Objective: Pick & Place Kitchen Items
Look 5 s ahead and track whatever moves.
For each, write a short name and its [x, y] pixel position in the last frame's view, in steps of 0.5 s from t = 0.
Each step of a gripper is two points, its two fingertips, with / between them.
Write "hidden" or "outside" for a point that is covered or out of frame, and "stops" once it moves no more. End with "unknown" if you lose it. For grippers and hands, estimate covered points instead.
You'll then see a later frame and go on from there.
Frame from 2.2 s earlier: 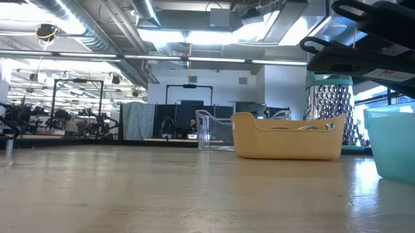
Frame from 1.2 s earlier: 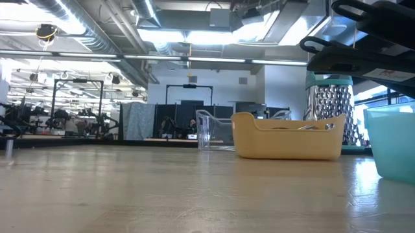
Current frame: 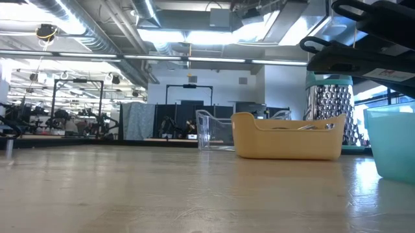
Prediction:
black tongs with white label: [370, 66] [370, 66] [370, 66] [370, 66] [370, 68] [370, 71] [367, 74] [364, 78] stops
black utensil with loop handle: [388, 23] [388, 23] [388, 23] [388, 23] [389, 30] [391, 38] [393, 32] [396, 21] stops

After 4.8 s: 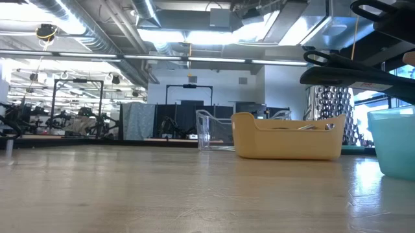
yellow plastic basket: [288, 137] [288, 137] [288, 137] [288, 137] [288, 137] [288, 137] [288, 137] [266, 137] [254, 136] [250, 136] [247, 135]
teal plastic container: [398, 143] [398, 143] [400, 143] [410, 141] hidden hidden hidden hidden hidden hidden hidden
black tongs with white label: [364, 78] [364, 78] [365, 75] [372, 57] [381, 32] [383, 29] stops
robot's left gripper: outside outside outside outside outside [189, 62]/[189, 62] [193, 90]/[193, 90] [187, 123]/[187, 123] [193, 124]/[193, 124] [201, 122]/[201, 122] [200, 125]/[200, 125]
robot's right gripper: outside outside outside outside outside [376, 95]/[376, 95] [359, 147]/[359, 147] [316, 140]/[316, 140] [296, 132]/[296, 132] [291, 129]/[291, 129] [287, 126]/[287, 126]

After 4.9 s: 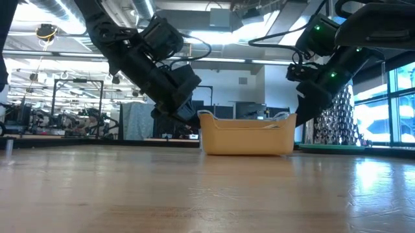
yellow plastic basket: [248, 135] [245, 135] [242, 135] stops
robot's left gripper: [200, 125]/[200, 125] [189, 122]/[189, 122] [187, 78]/[187, 78] [189, 70]/[189, 70] [200, 55]/[200, 55] [173, 66]/[173, 66] [148, 72]/[148, 72] [135, 66]/[135, 66] [115, 59]/[115, 59] [105, 54]/[105, 54] [105, 57]/[105, 57]
robot's right gripper: [287, 126]/[287, 126] [288, 127]/[288, 127] [290, 83]/[290, 83] [307, 79]/[307, 79] [317, 73]/[317, 73] [324, 61]/[324, 61] stops

